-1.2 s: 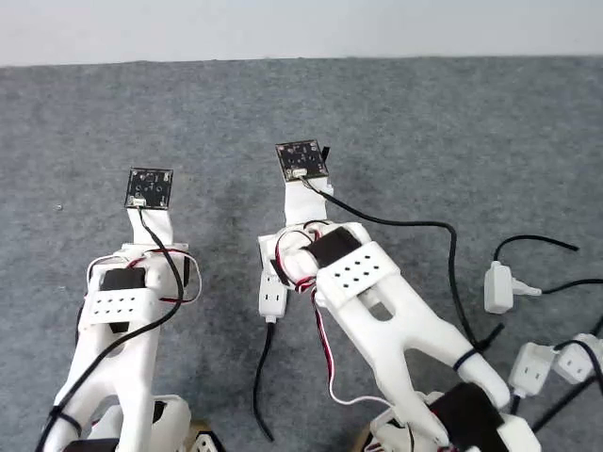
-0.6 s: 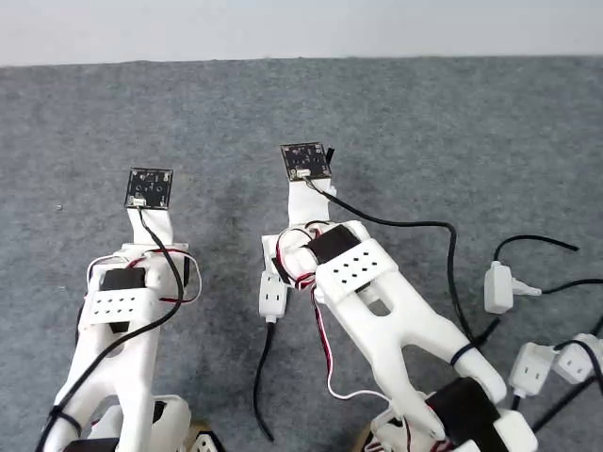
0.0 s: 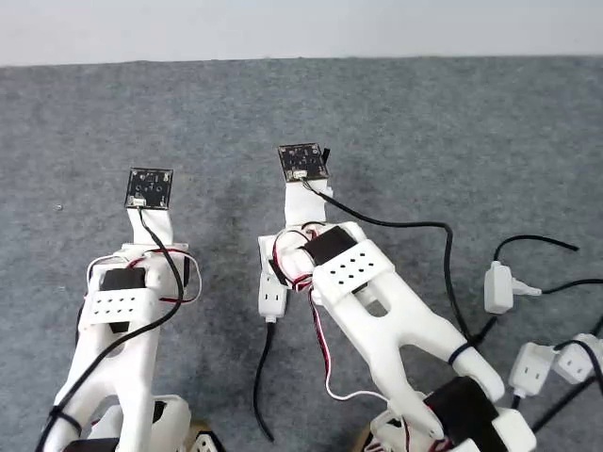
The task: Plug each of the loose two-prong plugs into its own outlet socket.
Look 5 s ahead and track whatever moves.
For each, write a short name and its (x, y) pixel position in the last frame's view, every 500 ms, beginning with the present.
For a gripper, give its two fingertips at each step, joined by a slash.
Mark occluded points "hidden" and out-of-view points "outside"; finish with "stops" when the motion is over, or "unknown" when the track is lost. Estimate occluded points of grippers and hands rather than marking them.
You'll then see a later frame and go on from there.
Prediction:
white outlet socket with black cord: (272, 303) (273, 310) (273, 317) (276, 316) (280, 313) (316, 297) (403, 262) hidden hidden hidden hidden
white plug with black cord: (293, 231) (287, 242) (280, 254) (280, 250) (280, 242) (328, 222) (447, 183) hidden hidden hidden (589, 334)
left gripper: (156, 266)/(173, 266) (157, 266)/(174, 266) (157, 266)/(174, 266) (157, 266)/(173, 266) (157, 266)/(172, 266) (156, 266)/(171, 266) (155, 266)/(171, 266) (155, 266)/(171, 266) (154, 266)/(169, 266) (150, 274)/(165, 275) (148, 283)/(163, 284)
right gripper: (298, 249)/(277, 246) (293, 256)/(272, 258) (288, 264)/(268, 270) (288, 262)/(268, 270) (289, 258)/(269, 267) (333, 242)/(313, 247) (441, 207)/(420, 202) outside outside outside (523, 299)/(493, 290)

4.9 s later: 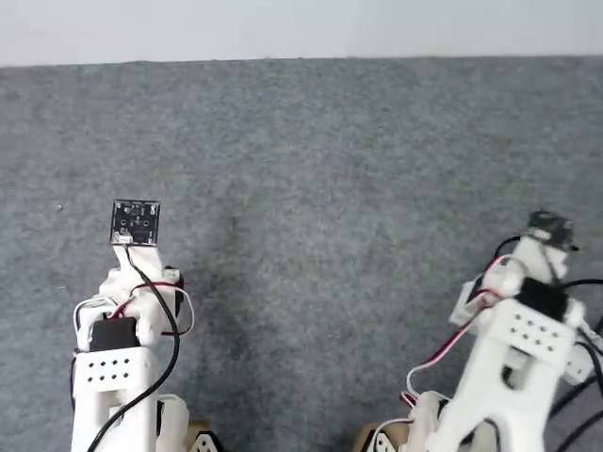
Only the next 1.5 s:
white plug with black cord: (590, 334) (587, 331) (584, 329) (580, 326)
left gripper: (147, 281)/(162, 282) (150, 293)/(165, 294) (153, 306)/(167, 307) (155, 318)/(170, 320)
right gripper: (529, 297)/(498, 287) (499, 306)/(474, 300) (469, 316)/(449, 312) (439, 326)/(424, 325)

